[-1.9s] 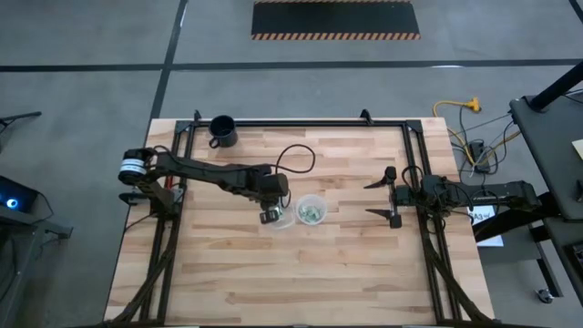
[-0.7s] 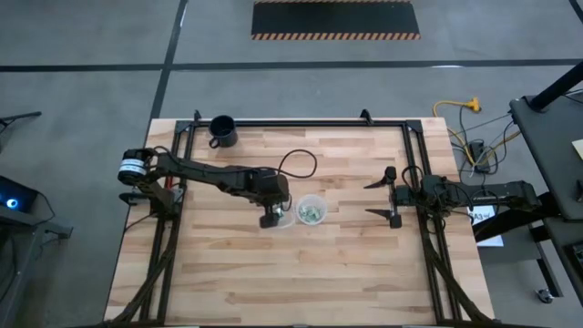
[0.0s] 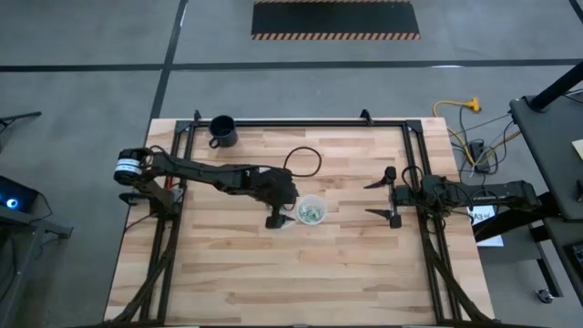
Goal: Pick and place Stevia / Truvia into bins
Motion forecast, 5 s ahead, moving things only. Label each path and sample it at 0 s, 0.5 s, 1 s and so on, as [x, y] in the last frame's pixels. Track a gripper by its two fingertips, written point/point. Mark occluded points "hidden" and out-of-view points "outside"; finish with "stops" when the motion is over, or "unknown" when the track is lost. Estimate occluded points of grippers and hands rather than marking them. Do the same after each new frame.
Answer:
robot's left gripper: [299, 194]/[295, 216] [288, 184]/[284, 207] [264, 183]/[260, 206] [246, 178]/[244, 202] [237, 176]/[236, 199] [224, 175]/[223, 199] [230, 176]/[231, 199] [233, 176]/[234, 198] stops

